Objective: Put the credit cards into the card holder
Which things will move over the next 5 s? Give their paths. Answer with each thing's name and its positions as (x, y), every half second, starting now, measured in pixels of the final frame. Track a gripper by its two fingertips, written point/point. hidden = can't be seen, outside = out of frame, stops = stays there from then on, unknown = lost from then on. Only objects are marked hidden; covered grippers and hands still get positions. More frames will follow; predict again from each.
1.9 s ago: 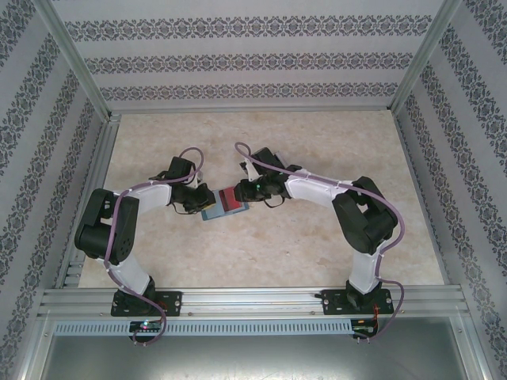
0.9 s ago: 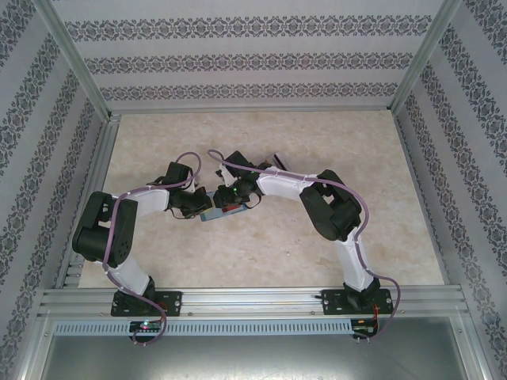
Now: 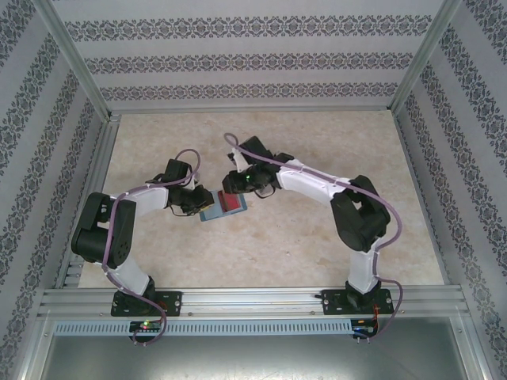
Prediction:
robot's left gripper: (210, 205)/(213, 203) (210, 197)/(215, 194) stops
robot's right gripper: (226, 189)/(232, 188) (276, 162)/(283, 164) (286, 162)/(294, 165) (279, 162)/(287, 164) (275, 161)/(283, 164) (275, 162)/(283, 164) (275, 162)/(283, 164) (274, 160)/(282, 162) (276, 161)/(281, 162) (279, 162)/(281, 162) (283, 161)/(283, 162)

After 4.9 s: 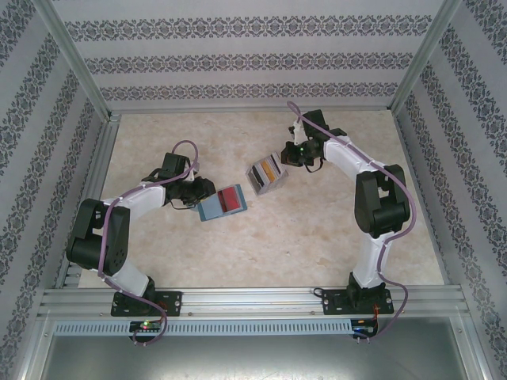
pale pink patterned card: (280, 160) (282, 158) (288, 156) (253, 177) (231, 193) (228, 199) (228, 199) (227, 199) stops
robot's left gripper: (210, 195)/(215, 192) (210, 195)/(215, 192) (208, 197)/(214, 194) (200, 202)/(206, 198) (197, 206)/(202, 203) (198, 210)/(201, 208) stops
robot's right gripper: (282, 161)/(283, 161) (287, 158)/(288, 159) (292, 152)/(293, 152) (264, 169)/(265, 170) (235, 193)/(236, 193) (234, 196)/(235, 196) (234, 197)/(235, 197) (235, 199)/(235, 199) (232, 199)/(233, 199) (231, 198)/(231, 198) (228, 198)/(229, 198)

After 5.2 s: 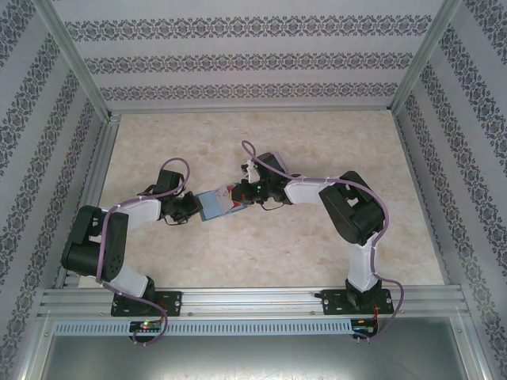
pale pink patterned card: (224, 199) (222, 199) (222, 198) (221, 195) (222, 199) (222, 201) (219, 203) (215, 205) stops
robot's left gripper: (198, 210)/(201, 208) (198, 210)/(201, 208) (198, 210)/(201, 208) (198, 210)/(201, 208) (199, 210)/(201, 208) (199, 210)/(201, 208) (199, 210)/(201, 208) (199, 210)/(201, 208) (198, 210)/(201, 208) (194, 204)/(200, 200) (183, 212)/(193, 205)
robot's right gripper: (230, 198)/(231, 199) (228, 198)/(230, 198) (229, 196)/(229, 196) (228, 194)/(229, 195) (230, 200)/(230, 200) (229, 202)/(230, 202) (226, 204)/(226, 204) (221, 206)/(223, 206) (218, 208)/(222, 207) (225, 205)/(231, 205) (225, 206)/(231, 205)

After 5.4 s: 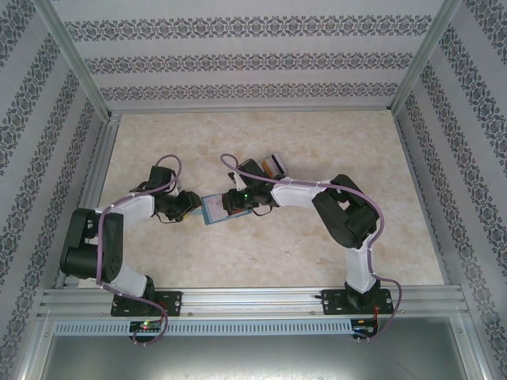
robot's left gripper: (192, 212)/(200, 205) (198, 209)/(199, 209) (198, 202)/(199, 201) (197, 197)/(198, 197) (197, 197)/(198, 197) (198, 197)/(199, 197) stops
robot's right gripper: (225, 206)/(231, 205) (225, 206)/(231, 205) (225, 206)/(231, 206) (223, 201)/(231, 201) (210, 200)/(220, 199) (207, 206)/(221, 204) stops

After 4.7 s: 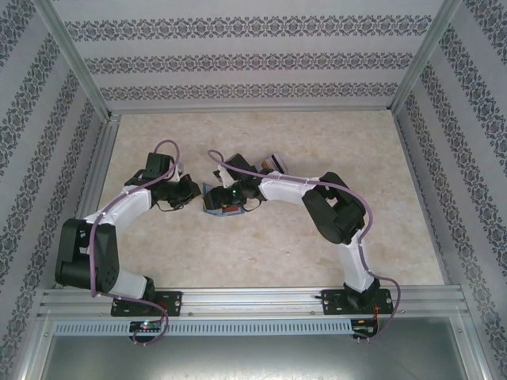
pale pink patterned card: (215, 199) (215, 199) (215, 199) (218, 198) (220, 197) (221, 197) (221, 197) (222, 197) (224, 197) stops
robot's left gripper: (200, 194)/(201, 194) (200, 194)/(201, 194) (200, 194)/(200, 193) (199, 195)/(200, 194) (199, 195)/(200, 194) (198, 195)/(199, 194) (198, 196)/(198, 195) (194, 202)/(195, 201) (186, 208)/(194, 203) (185, 199)/(193, 194) (192, 183)/(199, 178)
robot's right gripper: (208, 206)/(222, 205) (206, 204)/(220, 204) (206, 202)/(221, 202) (212, 202)/(224, 202) (213, 201)/(226, 201) (217, 196)/(228, 196) (222, 196)/(224, 196) (229, 195)/(230, 195) (231, 196)/(236, 196) (235, 192)/(242, 192) (250, 174)/(258, 174)

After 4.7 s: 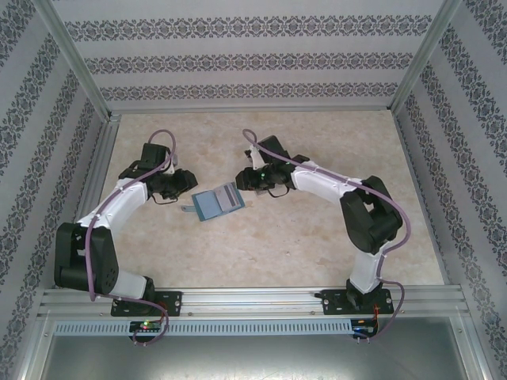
robot's left gripper: (188, 189)/(195, 184) (205, 178)/(212, 174) (239, 178)/(246, 174) (248, 183)/(255, 179) (253, 183)/(260, 179) (255, 183)/(262, 179) stops
robot's right gripper: (238, 185)/(245, 185) (262, 169)/(270, 171) (285, 163)/(293, 165) (282, 163)/(291, 165) (276, 162)/(285, 164) (269, 163)/(279, 164) (271, 165)/(281, 166) (271, 165)/(281, 166) (271, 165)/(281, 166) (271, 162)/(280, 163) (276, 161)/(279, 161)

